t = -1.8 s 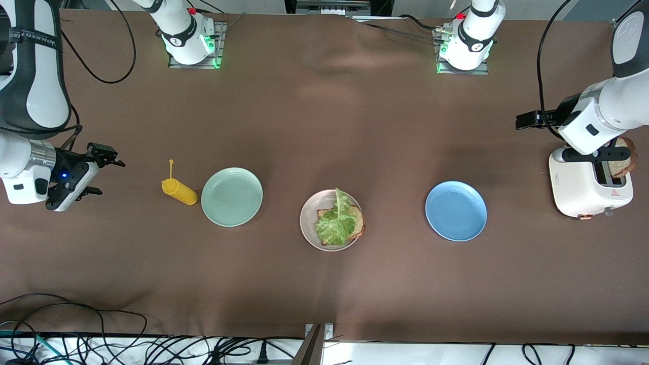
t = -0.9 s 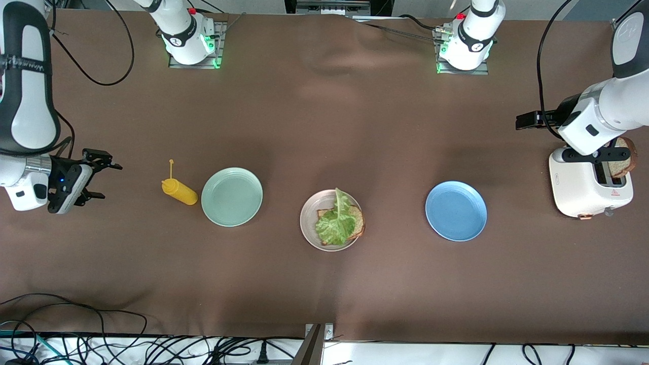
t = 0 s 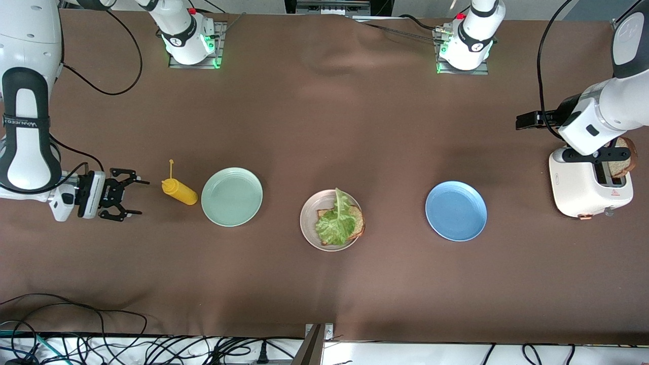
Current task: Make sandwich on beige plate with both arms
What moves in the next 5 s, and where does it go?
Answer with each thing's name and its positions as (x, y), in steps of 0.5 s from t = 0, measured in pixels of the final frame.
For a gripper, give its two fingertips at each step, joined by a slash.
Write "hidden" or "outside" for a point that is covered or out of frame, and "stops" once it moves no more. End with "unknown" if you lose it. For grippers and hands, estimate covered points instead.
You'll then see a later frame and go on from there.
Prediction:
yellow mustard bottle: (180, 191) (180, 191) (180, 191) (181, 192) (195, 198) (209, 203) (228, 207) (252, 209) (268, 212) (282, 211) (283, 204)
robot's right gripper: (140, 211)/(147, 184) (165, 206)/(168, 179) (181, 205)/(182, 178) (187, 200)/(188, 188) (185, 197)/(185, 191) (189, 205)/(191, 198) (228, 210)/(230, 204) (252, 216)/(253, 211) (267, 223)/(267, 219) (283, 220)/(282, 216) (285, 211)/(285, 206)

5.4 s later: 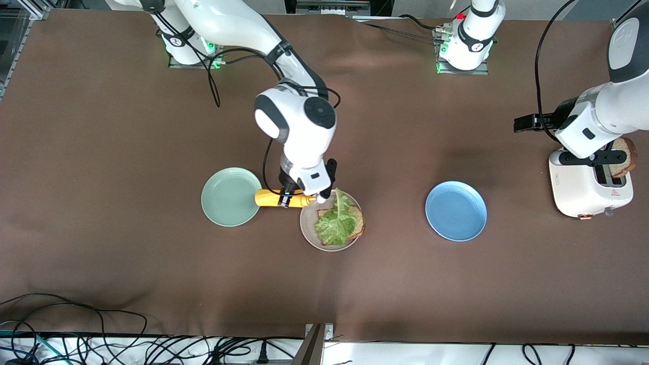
yellow mustard bottle: (281, 199) (257, 196) (234, 194) (199, 188) (175, 184) (178, 188) stops
robot's left gripper: (516, 127)/(552, 127) (516, 126)/(553, 125) (521, 127)/(558, 126) (533, 132)/(572, 130) (575, 141)/(614, 141) (619, 141)/outside (626, 153)/outside (614, 156)/(644, 161) (617, 160)/(628, 162) (624, 161)/(628, 162) (636, 150)/(639, 151)
robot's right gripper: (280, 206)/(282, 201) (263, 205)/(265, 199) (243, 198)/(244, 192) (202, 188)/(201, 182) (184, 187)/(182, 182) (187, 191)/(184, 185) (187, 197)/(182, 184) (163, 207)/(156, 180) (135, 207)/(132, 179) (123, 204)/(126, 176) (106, 194)/(121, 167)

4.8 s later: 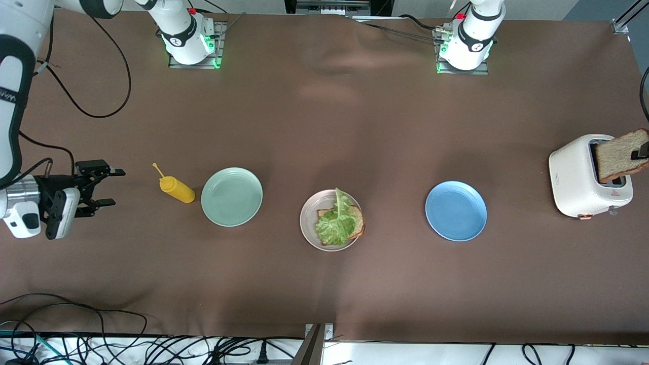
slice of toast: (623, 155) (594, 157) (516, 174) (443, 195) (407, 200) (375, 204) (343, 207) (339, 212) (336, 217) (334, 221) (334, 222)
robot's left gripper: (633, 155)/(637, 156) (611, 154)/(613, 155) (523, 176)/(524, 176) (451, 198)/(452, 198) (392, 204)/(393, 204) (365, 206)/(367, 206) (347, 209)/(349, 209) (343, 213)/(345, 212) (340, 217)/(342, 217) (339, 222)/(341, 222) (336, 223)/(343, 221)
robot's right gripper: (114, 200)/(123, 173) (102, 191)/(119, 165) (95, 171)/(125, 153) (76, 146)/(113, 137) (62, 133)/(100, 125) (51, 126)/(89, 121) (34, 124)/(73, 121) stops

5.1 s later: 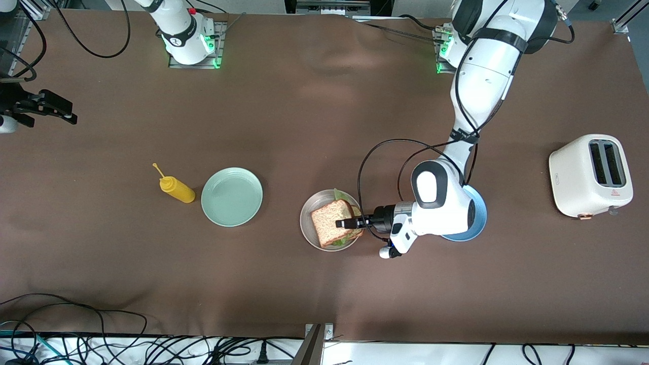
robot's left gripper: (336, 223)/(343, 222) (345, 227)/(361, 226) (363, 234)/(383, 234) (399, 224)/(422, 227) (434, 204)/(462, 209) (489, 175)/(523, 179) (529, 147)/(567, 150) (528, 137)/(565, 141) (521, 136)/(558, 141) stops

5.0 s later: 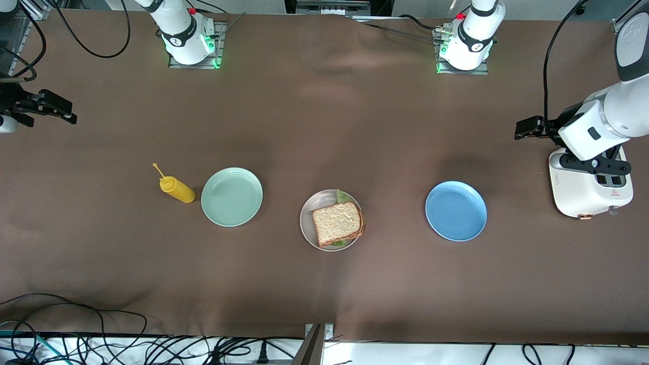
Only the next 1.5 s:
robot's right gripper: (33, 123)/(73, 121) (34, 123)/(73, 121) (31, 123)/(72, 121) (18, 122)/(61, 120)

